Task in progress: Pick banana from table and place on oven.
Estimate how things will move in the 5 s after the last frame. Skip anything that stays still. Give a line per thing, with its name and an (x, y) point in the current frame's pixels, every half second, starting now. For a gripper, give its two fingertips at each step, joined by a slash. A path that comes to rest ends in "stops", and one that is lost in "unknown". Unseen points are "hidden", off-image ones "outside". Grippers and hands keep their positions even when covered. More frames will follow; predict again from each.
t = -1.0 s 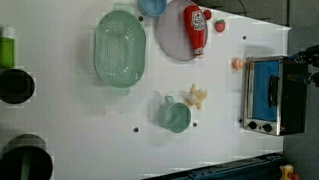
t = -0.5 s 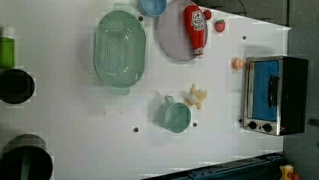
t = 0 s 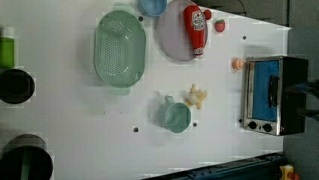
peeled plush banana: (196, 97) (196, 97) (196, 97) (196, 97) (198, 94) (206, 88) (248, 77) (303, 74) (315, 88) (307, 97) (296, 95)
black robot gripper: (286, 89)/(296, 111) (228, 90)/(241, 108) (210, 86)/(222, 102) (189, 95)/(201, 110) (190, 95)/(198, 106) (200, 92)/(206, 98) (239, 82)/(245, 90) (290, 73)/(294, 85) outside (305, 99)/(311, 107) (298, 92)/(306, 104)

